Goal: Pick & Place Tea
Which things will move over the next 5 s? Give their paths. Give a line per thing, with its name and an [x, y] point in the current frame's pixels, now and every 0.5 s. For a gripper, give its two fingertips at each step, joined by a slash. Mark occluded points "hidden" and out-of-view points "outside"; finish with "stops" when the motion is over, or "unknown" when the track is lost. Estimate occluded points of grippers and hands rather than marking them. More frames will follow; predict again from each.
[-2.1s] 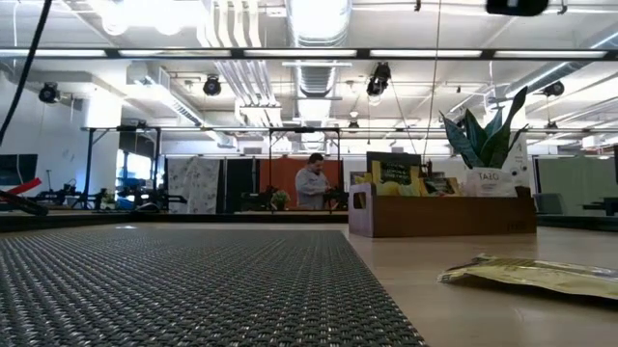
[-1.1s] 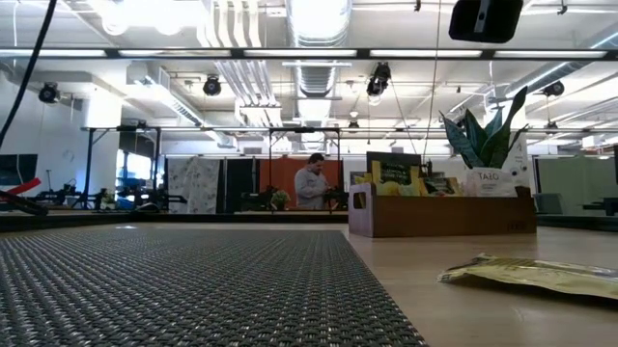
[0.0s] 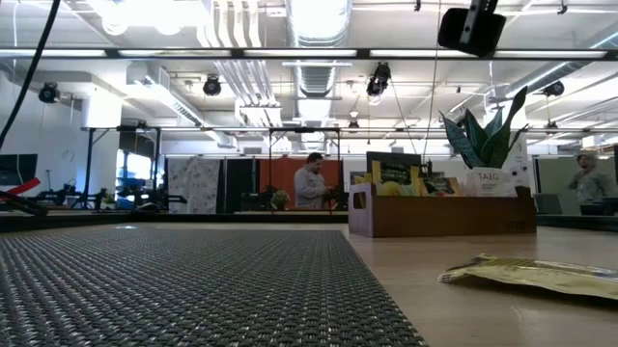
yellow-green lemon tea packet A: hidden hidden hidden hidden hidden hidden hidden [411, 2] [400, 15] [396, 22] [399, 27]
robot's left gripper: outside outside outside outside outside outside outside outside [385, 4]/[385, 4] [380, 19]/[380, 19] [380, 20]/[380, 20]
robot's right gripper: outside outside outside outside outside outside outside outside outside [400, 5]/[393, 15] [399, 21]/[399, 21]

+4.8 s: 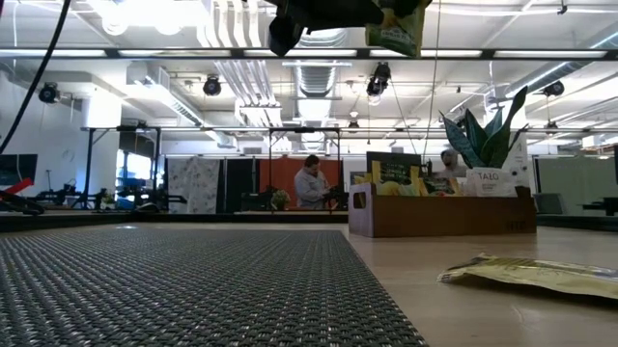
yellow-green lemon tea packet A: [396, 23] [403, 34] [401, 96] [399, 159] [398, 191] [395, 198] [394, 199] [394, 200] [394, 200] hidden hidden
yellow-green lemon tea packet B: [539, 277] [539, 277] [539, 277] [539, 277] [539, 277] [539, 277] [539, 277] [539, 277] [539, 277] [536, 275] [522, 270]
robot's left gripper: [380, 19]/[380, 19] [362, 48]/[369, 40] [329, 34]/[341, 19] [320, 29]/[332, 14] [322, 36]/[334, 23] [321, 40]/[333, 27] [322, 41]/[334, 27] [338, 36]/[348, 14] [458, 110]/[483, 74] [453, 244]/[487, 223] [419, 221]/[445, 205]
robot's right gripper: [398, 17]/[396, 20] [404, 31]/[404, 31] [405, 118]/[405, 118] [401, 157]/[401, 157] [401, 188]/[401, 188] [398, 184]/[397, 184] [410, 155]/[402, 157] [518, 102]/[499, 115] outside/[614, 126] outside outside

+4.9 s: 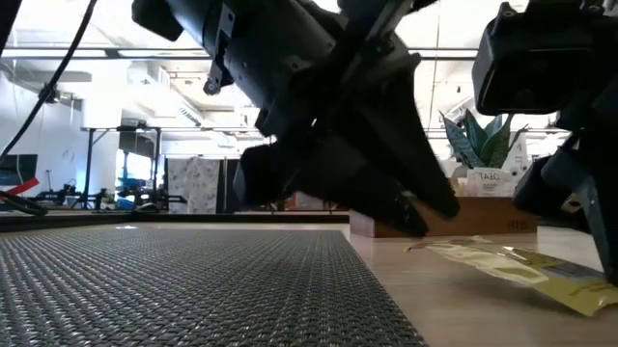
yellow-green lemon tea packet B: [526, 271] [505, 268] [448, 250] [397, 182] [377, 5] hidden hidden hidden hidden hidden hidden
robot's left gripper: [424, 231]/[452, 214] [417, 228]/[441, 213] [415, 240]/[439, 224] [407, 187]/[408, 187] [362, 7]/[362, 7] outside outside outside outside outside outside
robot's right gripper: outside outside/[608, 317] [508, 281]/[502, 286] [506, 240]/[498, 247] [474, 46]/[469, 59] outside outside outside outside outside outside

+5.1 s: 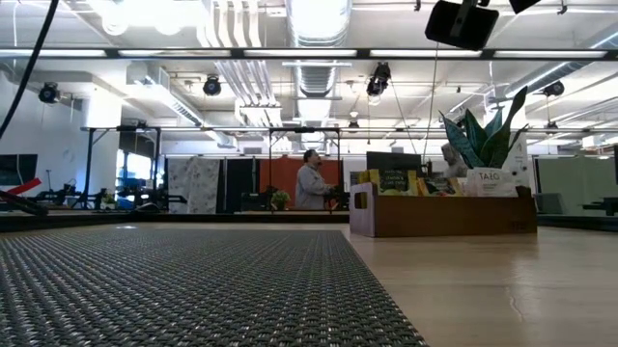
yellow-green lemon tea packet B: hidden hidden hidden hidden hidden hidden hidden hidden [401, 47] [408, 76] [404, 96]
robot's left gripper: outside outside outside outside outside outside outside outside [394, 39]/[394, 39] [400, 69]/[400, 69] [395, 91]/[395, 91]
robot's right gripper: outside outside outside outside outside outside outside outside/[434, 5] outside/[445, 20] [469, 36]/[467, 52] [427, 55]/[419, 62]

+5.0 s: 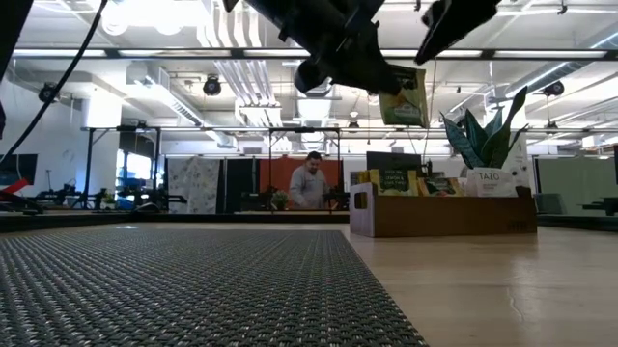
yellow-green lemon tea packet B: [404, 96] [392, 113] [399, 107] [400, 121] [401, 135] [401, 164] [398, 175] [399, 185] [401, 190] stops
robot's left gripper: [395, 91]/[395, 91] [385, 105]/[385, 105] [391, 100]/[391, 100] [386, 105]/[388, 104] [355, 125]/[362, 123] [339, 84]/[346, 80] [324, 59]/[332, 55] [305, 20]/[312, 15] outside outside outside
robot's right gripper: [427, 55]/[419, 62] [409, 75]/[400, 82] [403, 94]/[398, 97] [401, 102]/[401, 102] [403, 119]/[403, 119] [406, 145]/[406, 145] [397, 160]/[397, 160] [396, 172]/[396, 172] [402, 187]/[397, 186] [411, 134]/[403, 138] [429, 20]/[429, 38]

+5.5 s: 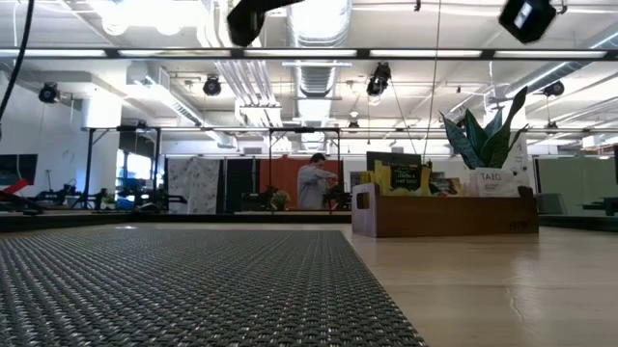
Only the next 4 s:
robot's left gripper: outside [235, 17]/[233, 6] [180, 91]/[177, 82] [174, 98]/[171, 89] [169, 90]/[166, 81] [155, 88]/[149, 83] stops
robot's right gripper: outside outside [531, 46]/[517, 68] [536, 34]/[518, 55] [535, 34]/[518, 54] [534, 35]/[518, 54] [535, 35]/[518, 56] [535, 36]/[518, 56] [530, 33]/[514, 50]

